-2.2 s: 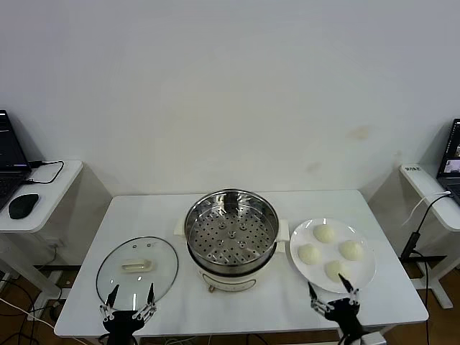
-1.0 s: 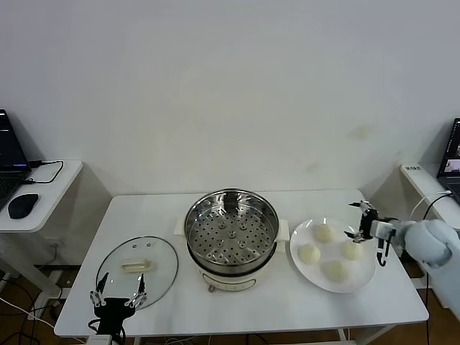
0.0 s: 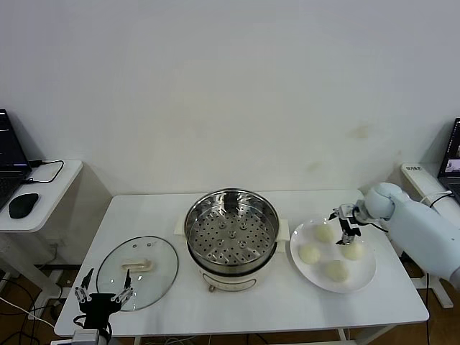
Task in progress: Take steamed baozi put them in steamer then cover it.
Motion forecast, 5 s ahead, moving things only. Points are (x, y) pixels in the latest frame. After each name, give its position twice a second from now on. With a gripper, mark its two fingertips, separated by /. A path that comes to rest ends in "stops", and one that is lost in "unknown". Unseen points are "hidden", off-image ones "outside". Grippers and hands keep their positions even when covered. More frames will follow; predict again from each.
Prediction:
white baozi: (324, 233) (324, 232) (324, 231) (327, 218) (300, 185) (246, 190) (231, 204) (231, 210) stops
robot's left gripper: (92, 270)/(128, 270) (90, 268)/(126, 268) (89, 266)/(125, 266) (90, 263)/(126, 263) (90, 260)/(125, 260) (83, 256)/(119, 255) (80, 254)/(117, 253) (81, 254)/(117, 252) (79, 250)/(116, 249) (78, 245)/(116, 245) (74, 243)/(111, 243)
robot's right gripper: (328, 222)/(334, 244) (325, 224)/(329, 243) (325, 224)/(329, 239) (323, 199)/(327, 216) (279, 173)/(286, 191) (232, 191)/(245, 205) (224, 202)/(240, 212) (222, 208)/(241, 216) (227, 187)/(248, 203) (289, 180)/(302, 206) (326, 216)/(334, 243)

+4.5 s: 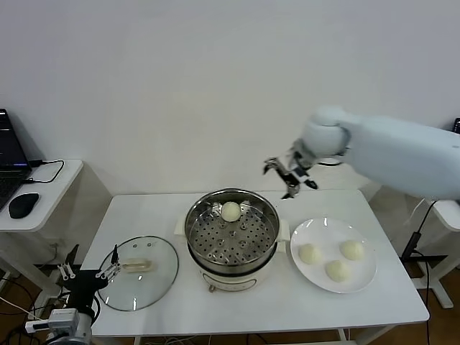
white baozi: (310, 253) (310, 253) (310, 253) (310, 253) (310, 252) (310, 252) (312, 244) (306, 213) (264, 198) (227, 211) (209, 229)
robot's left gripper: (78, 245)/(116, 245) (74, 243)/(111, 243) (70, 246)/(107, 246) (68, 247)/(106, 246) (69, 248)/(106, 247) (70, 248)/(107, 247) (69, 244)/(107, 243) (71, 239)/(109, 239) (67, 239)/(105, 239) (62, 240)/(101, 239) (62, 240)/(101, 239)
robot's right gripper: (289, 180)/(302, 206) (326, 216)/(334, 243) (325, 235)/(331, 261) (313, 241)/(319, 266) (311, 245)/(316, 265) (311, 246)/(315, 263) (316, 234)/(318, 249) (309, 195)/(311, 212) (253, 187)/(255, 204) (218, 211)/(219, 229) (213, 220)/(213, 240)

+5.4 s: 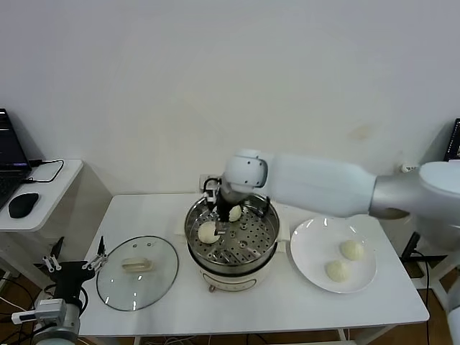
white baozi: (337, 270) (337, 270) (337, 270) (337, 270) (337, 270) (337, 270) (336, 269) (339, 249) (314, 203) (275, 209) (234, 230)
robot's left gripper: (63, 238)/(102, 237) (66, 236)/(105, 236) (68, 240)/(106, 240) (66, 245)/(105, 244) (65, 245)/(104, 244) (64, 244)/(103, 244) (64, 244)/(103, 243) (64, 241)/(103, 240) (65, 240)/(105, 239) (56, 240)/(96, 239) (50, 242)/(91, 239)
robot's right gripper: (223, 202)/(225, 229) (287, 198)/(296, 225) (336, 228)/(346, 256) (341, 252)/(350, 279) (340, 258)/(347, 284) (338, 260)/(343, 282) (338, 261)/(341, 279) (340, 238)/(344, 256) (309, 186)/(313, 205) (248, 197)/(258, 215) (228, 226)/(244, 239)

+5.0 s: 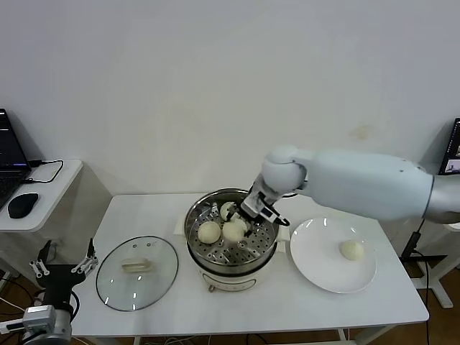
white baozi: (234, 230) (234, 247) (236, 251) stops
white baozi: (351, 249) (351, 249) (351, 249) (351, 249) (351, 249) (351, 249) (351, 249) (351, 249) (352, 248) (351, 238) (332, 211)
robot's left gripper: (50, 242)/(91, 239) (46, 242)/(88, 238) (46, 240)/(87, 237) (49, 234)/(90, 232) (58, 233)/(98, 232) (56, 237)/(97, 236) (54, 238)/(95, 237) (55, 239)/(96, 237) (55, 239)/(96, 237) (55, 237)/(96, 235) (56, 233)/(97, 232)
robot's right gripper: (228, 226)/(244, 239) (228, 242)/(247, 251) (229, 231)/(256, 244) (268, 200)/(288, 223) (331, 209)/(343, 235) (355, 228)/(365, 253) (357, 237)/(366, 262) (352, 238)/(361, 262) (350, 241)/(356, 259) (352, 235)/(357, 251) (333, 196)/(337, 214)

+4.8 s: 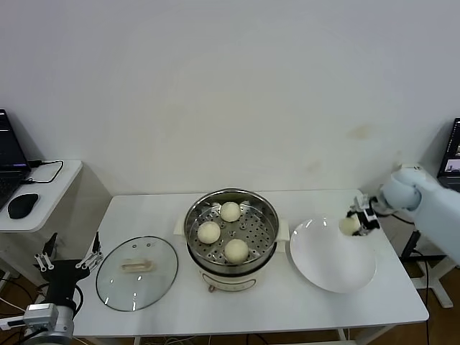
white baozi: (350, 225) (305, 189) (261, 202) (254, 221) (257, 228) stops
robot's left gripper: (56, 234)/(97, 233) (57, 232)/(98, 231) (53, 234)/(94, 232) (53, 235)/(94, 233) (55, 235)/(96, 232) (55, 234)/(96, 232) (60, 234)/(100, 232) (67, 231)/(106, 236) (106, 247)/(121, 264) (128, 257)/(134, 276) (128, 248)/(133, 267)
robot's right gripper: (346, 215)/(351, 232) (299, 181)/(302, 199) (261, 197)/(263, 216) (257, 215)/(260, 233) (258, 211)/(261, 236) (258, 201)/(256, 228) (259, 186)/(244, 210) (314, 205)/(287, 217) (372, 264)/(341, 264) (391, 295)/(359, 291) (397, 307)/(364, 303)

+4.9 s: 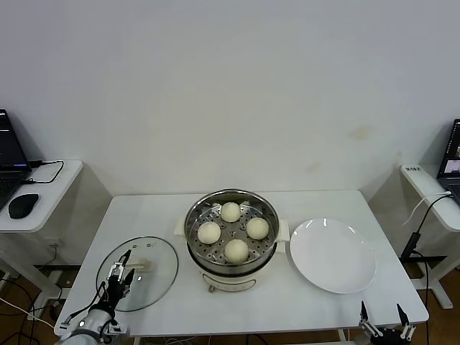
glass lid with cream handle: (137, 273) (137, 273) (137, 273) (136, 272) (137, 261) (142, 243) (146, 224) (171, 217) (204, 218) (224, 221) (231, 225)
robot's left gripper: (129, 251)/(134, 269) (126, 241)/(132, 259) (127, 239)/(135, 256) (130, 245)/(133, 252) (127, 245)/(127, 247) (100, 221)/(101, 223) (113, 191)/(115, 193) (166, 185)/(167, 187) (198, 190)/(199, 192) (222, 192)/(222, 194) (230, 198)/(230, 200)
robot's right gripper: (397, 306)/(364, 302) (395, 310)/(362, 307) (393, 313)/(360, 310) (390, 314)/(357, 311) (386, 312)/(353, 310) (379, 309)/(346, 309) (371, 302)/(339, 303) (368, 296)/(336, 299) (367, 297)/(336, 301) (365, 300)/(334, 304) (364, 302)/(334, 306)

